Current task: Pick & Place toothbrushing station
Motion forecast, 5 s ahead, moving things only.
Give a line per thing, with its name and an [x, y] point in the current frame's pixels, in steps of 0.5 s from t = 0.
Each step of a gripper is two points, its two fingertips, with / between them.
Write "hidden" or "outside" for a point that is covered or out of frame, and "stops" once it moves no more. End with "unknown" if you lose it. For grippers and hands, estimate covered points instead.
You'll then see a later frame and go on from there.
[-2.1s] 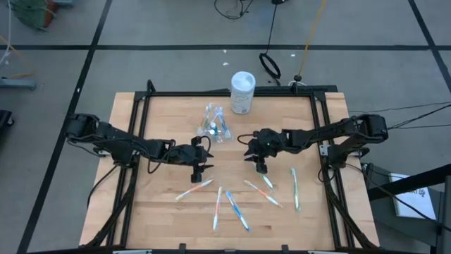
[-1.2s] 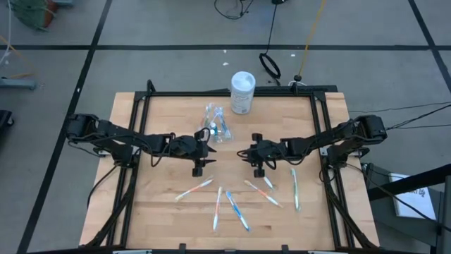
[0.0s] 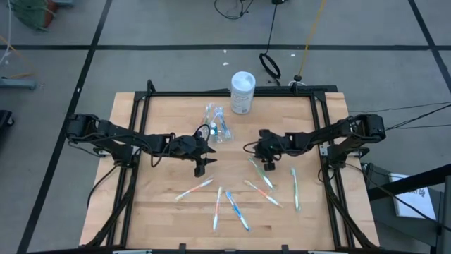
small teal mouthwash bottle: hidden hidden [237, 132] [228, 142] [220, 151] [218, 153] [220, 150] [222, 148] hidden [216, 127] [217, 129]
robot's left gripper: [216, 152]/[217, 160] [216, 152]/[217, 160] [212, 148]/[212, 157] [208, 146]/[209, 155] [217, 150]/[217, 159] [219, 155]/[219, 159] [218, 158]/[217, 162] [217, 140]/[214, 142] [216, 135]/[212, 136] stops
robot's right gripper: [253, 155]/[252, 148] [247, 154]/[246, 150] [230, 130]/[231, 125] [211, 148]/[210, 144] [213, 155]/[212, 151] [213, 155]/[212, 151] [223, 151]/[222, 145] [251, 142]/[251, 136] [251, 138]/[252, 131] stops

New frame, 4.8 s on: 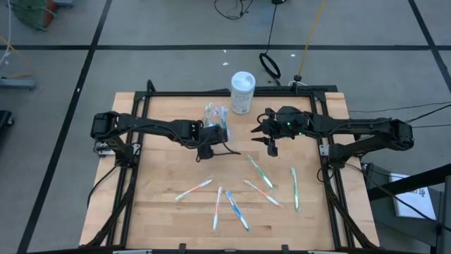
orange and white toothbrush: [194, 189] [194, 189] [194, 189] [194, 189] [194, 189] [194, 189] [195, 190] [195, 190] [198, 186] hidden [209, 123]
robot's left gripper: [216, 136]/[212, 136] [218, 137]/[213, 139] [219, 132]/[212, 136] [218, 132]/[216, 140] [196, 175]/[195, 182] [191, 180]/[185, 179] [192, 193]/[186, 191] [192, 194]/[188, 193] [201, 196]/[201, 196] [219, 167]/[219, 167] [212, 119]/[212, 119]

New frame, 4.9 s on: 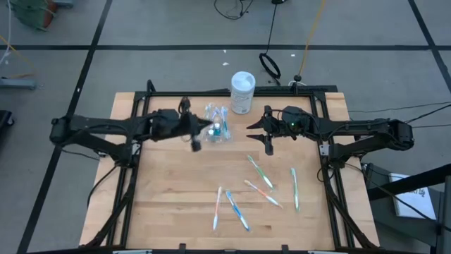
orange and white toothbrush: [210, 125] [204, 117] [202, 122] [201, 124] stops
robot's left gripper: [213, 123]/[213, 123] [204, 111]/[205, 111] [203, 117]/[204, 117] [199, 121]/[199, 121] [199, 121]/[199, 122] [197, 122]/[199, 125] [196, 122]/[199, 127] [195, 124]/[198, 129] [195, 127]/[198, 132] [192, 130]/[195, 136] [193, 134]/[195, 139]

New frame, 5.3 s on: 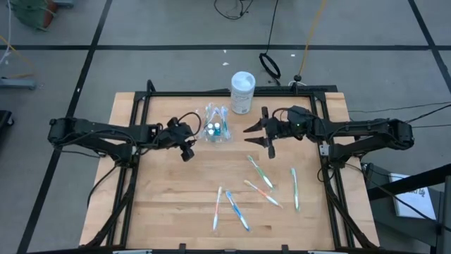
green and white toothbrush: [261, 172] [261, 172] [261, 172] [261, 172] [261, 172] [261, 171] [261, 169] [246, 138] [229, 116] [221, 115] [223, 121]
robot's left gripper: [194, 134]/[197, 140] [198, 132]/[200, 138] [202, 128]/[204, 134] stops
robot's right gripper: [245, 138]/[244, 131] [247, 145]/[247, 139] [250, 139]/[251, 133] [243, 152]/[244, 146] [251, 161]/[254, 154] [249, 162]/[252, 155] [251, 161]/[252, 158] [237, 127]/[237, 127] [223, 108]/[223, 108] [218, 112]/[218, 111] [222, 118]/[222, 118]

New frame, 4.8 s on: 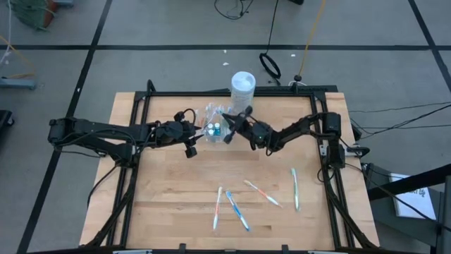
blue and white toothbrush: [237, 211] [237, 211] [237, 211] [237, 211] [237, 211] [237, 211] [237, 211] [237, 211] [237, 211] [237, 211] [242, 202]
robot's left gripper: [202, 128]/[204, 135] [202, 128]/[204, 135] [202, 128]/[204, 134] [202, 128]/[204, 134] [202, 128]/[204, 134] [202, 128]/[204, 134] [204, 126]/[206, 133] [214, 156]/[214, 162] [220, 173]/[221, 179] [232, 189]/[229, 196] [230, 192]/[228, 196]
robot's right gripper: [222, 114]/[222, 114] [223, 119]/[223, 119] [221, 122]/[224, 118] [220, 124]/[225, 116] [220, 124]/[225, 116] [222, 126]/[228, 115] [241, 137]/[246, 126] [245, 142]/[250, 130] [244, 150]/[247, 138] [252, 163]/[254, 153] [251, 163]/[254, 153]

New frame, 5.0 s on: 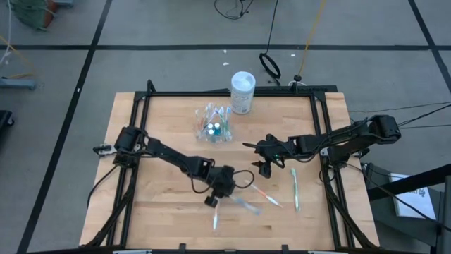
blue and white toothbrush: [242, 202] [223, 159] [201, 125] [198, 122] [205, 126] stops
robot's left gripper: [230, 192]/[228, 196] [223, 168]/[222, 169] [195, 117]/[194, 117] [189, 110]/[188, 110] [200, 118]/[198, 117] [208, 118]/[204, 119] [211, 122]/[205, 125] [196, 114]/[197, 123] [178, 123]/[180, 132] stops
robot's right gripper: [251, 163]/[254, 153] [251, 163]/[253, 152] [249, 162]/[252, 152] [249, 162]/[251, 152] [246, 161]/[247, 150] [246, 161]/[247, 150] [245, 161]/[246, 150] [235, 159]/[235, 146] [225, 192]/[219, 181] [220, 194]/[214, 184] [220, 194]/[217, 188]

